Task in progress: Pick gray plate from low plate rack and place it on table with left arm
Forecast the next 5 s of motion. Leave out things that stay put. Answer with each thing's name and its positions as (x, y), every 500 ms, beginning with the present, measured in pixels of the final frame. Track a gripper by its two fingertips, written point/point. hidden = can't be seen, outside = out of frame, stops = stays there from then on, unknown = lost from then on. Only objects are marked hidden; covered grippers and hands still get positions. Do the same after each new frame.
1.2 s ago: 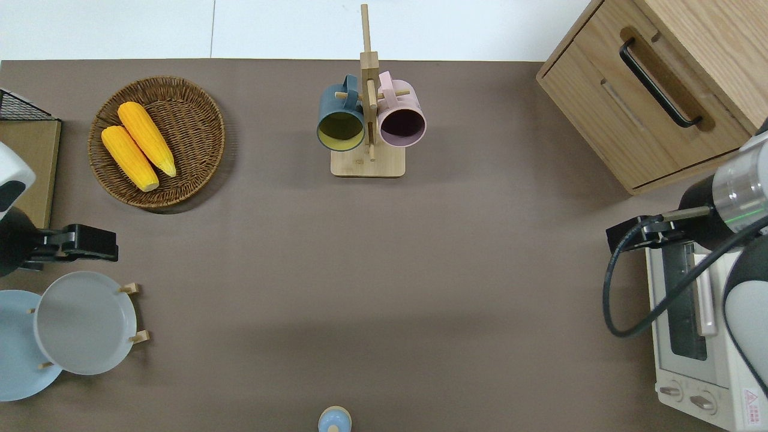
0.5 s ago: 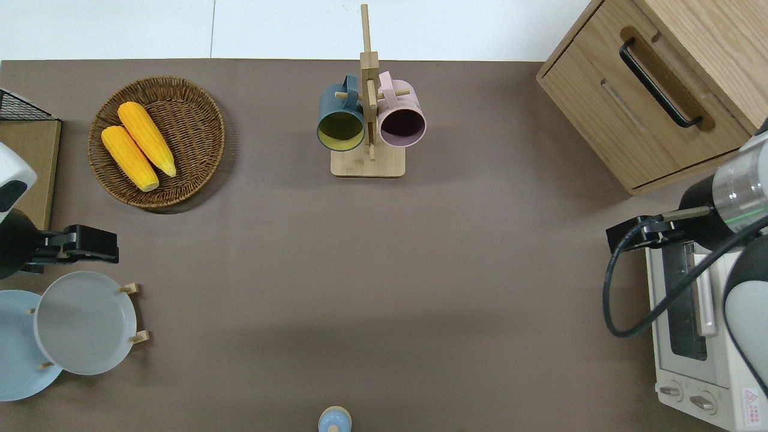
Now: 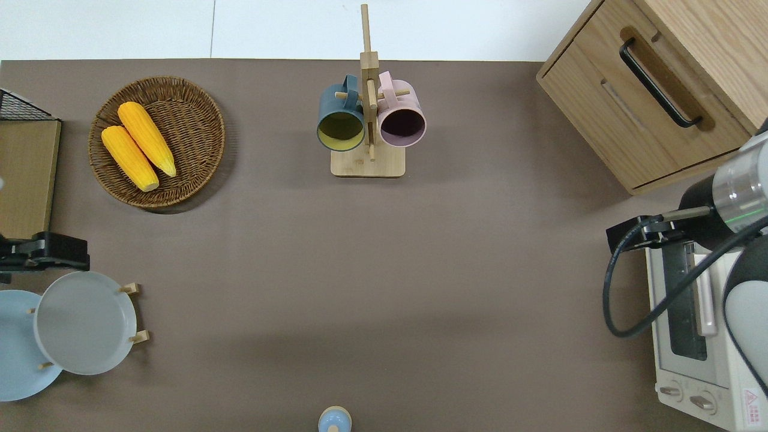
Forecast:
gray plate: (85, 323) (85, 323) (85, 323) (85, 323) (85, 323) (85, 323) (71, 324) (35, 328) (5, 330) (36, 320) (118, 302)
left gripper: (90, 262)/(88, 251) (72, 277)/(69, 268) (54, 293)/(50, 285) (45, 306)/(40, 299) (52, 311)/(49, 307) (60, 317)/(57, 316) (65, 320)/(62, 320) outside outside (25, 322)/(20, 320) (90, 307)/(85, 305)

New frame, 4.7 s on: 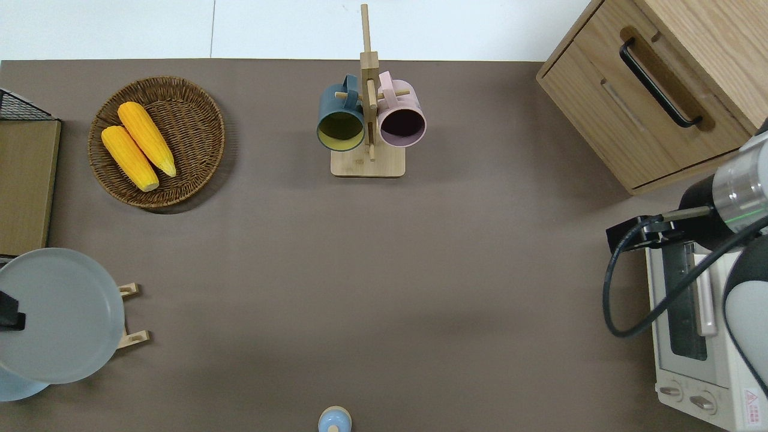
gray plate: (56, 316) (149, 295) (191, 294) (229, 294) (238, 292) (245, 290) stops
left gripper: (25, 322)/(20, 320) (123, 299)/(117, 297) (168, 296)/(162, 295) (209, 295)/(203, 294) (223, 291)/(216, 291) (235, 286)/(228, 287) (232, 283)/(226, 284) (166, 269)/(162, 260) (105, 253)/(103, 244) stops

